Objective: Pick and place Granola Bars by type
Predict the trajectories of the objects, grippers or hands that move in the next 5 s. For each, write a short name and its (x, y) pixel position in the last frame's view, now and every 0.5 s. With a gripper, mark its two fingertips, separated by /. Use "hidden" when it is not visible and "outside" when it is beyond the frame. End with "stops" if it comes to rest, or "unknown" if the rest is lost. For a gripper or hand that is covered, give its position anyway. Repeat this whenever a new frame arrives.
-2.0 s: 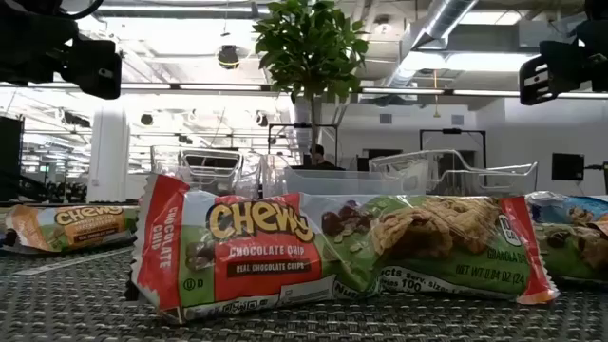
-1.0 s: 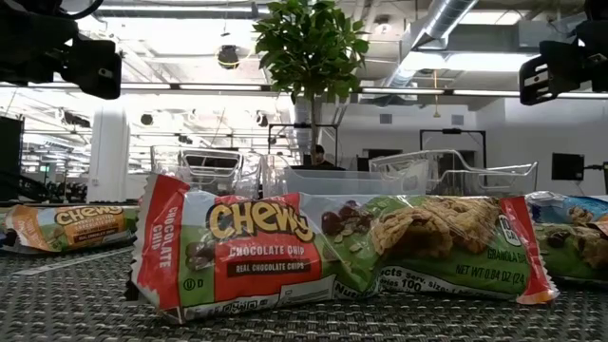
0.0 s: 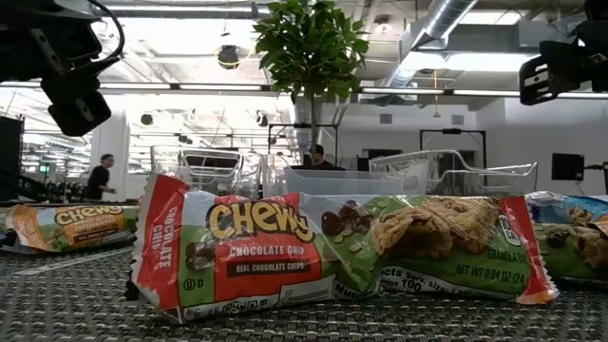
red chocolate chip granola bar: (342, 249) (342, 249) (342, 249) (342, 249) (342, 249) (342, 249) (342, 249) (342, 249) (319, 246) (302, 243) (302, 243)
green granola bar: (578, 253) (578, 253) (578, 253) (578, 253) (578, 253) (578, 253) (578, 253) (578, 253) (557, 252) (541, 252) (541, 252)
blue and white protein bar: (584, 213) (584, 213) (584, 213) (584, 213) (584, 213) (584, 213) (584, 213) (584, 213) (565, 214) (551, 215) (551, 215)
robot's left gripper: (117, 63)/(99, 28) (126, 69)/(112, 36) (162, 75)/(161, 51) (198, 94)/(208, 79) (209, 134)/(222, 127) (213, 169)/(227, 169) (203, 199)/(219, 203) (201, 227)/(213, 236) (203, 229)/(209, 236) (203, 231)/(203, 232) (220, 186)/(221, 186)

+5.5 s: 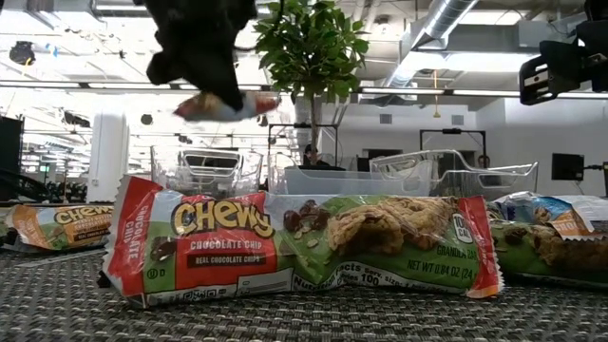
red chocolate chip granola bar: (226, 105) (213, 99) (201, 92) (193, 100) (194, 133) (196, 155) (198, 160) hidden hidden hidden hidden
robot's left gripper: (239, 109)/(240, 109) (237, 75)/(237, 74) (204, 85)/(205, 85) (194, 97)/(194, 97) (196, 126)/(196, 127) (202, 160)/(202, 161) (201, 159)/(203, 163) (209, 148)/(212, 152) (246, 78)/(251, 76) (216, 44)/(223, 27) (88, 68)/(100, 51)

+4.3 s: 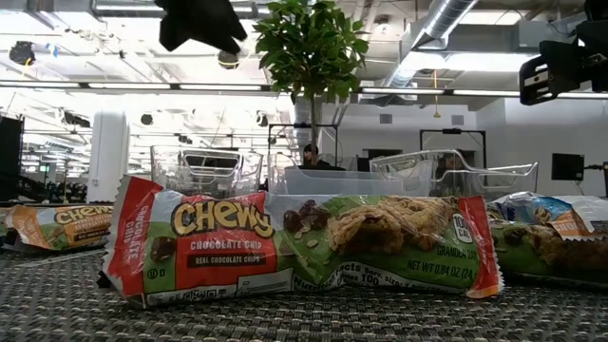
orange peanut butter granola bar: hidden hidden hidden hidden hidden hidden hidden (38, 199) hidden hidden (277, 38)
robot's left gripper: (240, 51)/(245, 40) (142, 52)/(153, 33) outside/(2, 86) outside outside/(4, 221) (8, 238)/(19, 245) (2, 243)/(5, 246) (35, 215)/(35, 214) (172, 81)/(172, 74) outside (290, 1)/outside

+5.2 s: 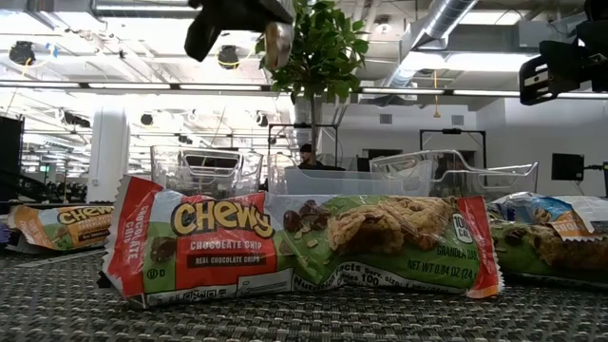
orange peanut butter granola bar: (277, 38) (325, 68) (310, 158) hidden hidden hidden hidden hidden hidden hidden hidden
orange peanut butter granola bar: (99, 226) (99, 226) (99, 226) (99, 226) (99, 226) (99, 226) (99, 226) (99, 226) (99, 226) (102, 225) (117, 222)
robot's left gripper: (289, 30)/(291, 25) (326, 62)/(330, 59) (309, 151)/(314, 148) (298, 156)/(306, 152) (294, 158)/(310, 150) (325, 134)/(340, 123) (346, 95)/(359, 75) (241, 99)/(255, 69) (128, 146)/(133, 137) (128, 196)/(132, 193) (142, 240)/(145, 242)

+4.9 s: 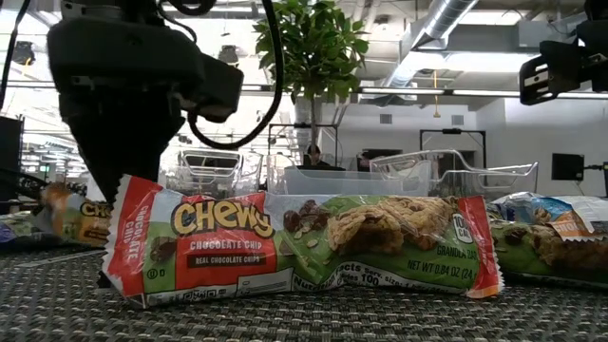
orange peanut butter granola bar: (116, 222) (123, 219) (161, 167) (208, 143) (257, 127) (306, 110) (325, 128) (338, 154) hidden hidden hidden
robot's left gripper: (139, 240)/(141, 243) (141, 241)/(143, 242) (170, 182)/(170, 182) (250, 63)/(250, 63) (279, 57)/(279, 57) (316, 95)/(316, 94) (344, 143)/(344, 143) (342, 154)/(342, 154) (338, 153)/(345, 154) (348, 118)/(357, 115) (333, 78)/(344, 63)

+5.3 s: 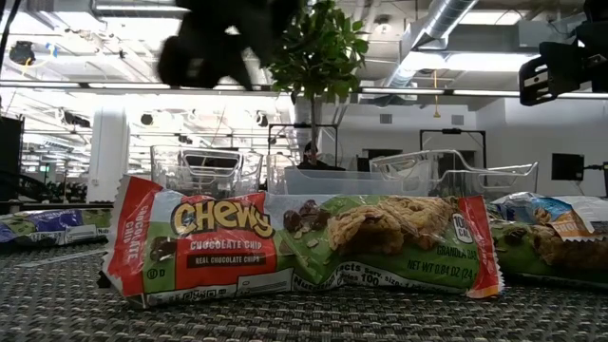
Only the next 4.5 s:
red chocolate chip granola bar: (302, 243) (302, 243) (302, 243) (302, 243) (301, 243) (308, 244) (320, 244) stops
purple oatmeal raisin granola bar: (71, 227) (71, 227) (71, 227) (71, 227) (70, 227) (74, 219) (141, 170) (228, 112) hidden hidden
green granola bar: (541, 252) (541, 252) (541, 252) (541, 252) (540, 252) (545, 252) (556, 252) stops
robot's left gripper: (252, 92)/(265, 72) (101, 119)/(111, 110) (75, 175)/(90, 166) (97, 213)/(124, 210) (98, 240)/(125, 242) (104, 241)/(112, 243) (158, 192)/(159, 192) (313, 73)/(314, 72) outside outside
robot's right gripper: (575, 37)/(542, 51) (575, 37)/(542, 51) (575, 37)/(542, 51) (575, 37)/(542, 51) (575, 37)/(542, 51) (575, 40)/(542, 54) (575, 40)/(542, 54) outside/(504, 14) (494, 3)/(485, 25) outside/(454, 20)

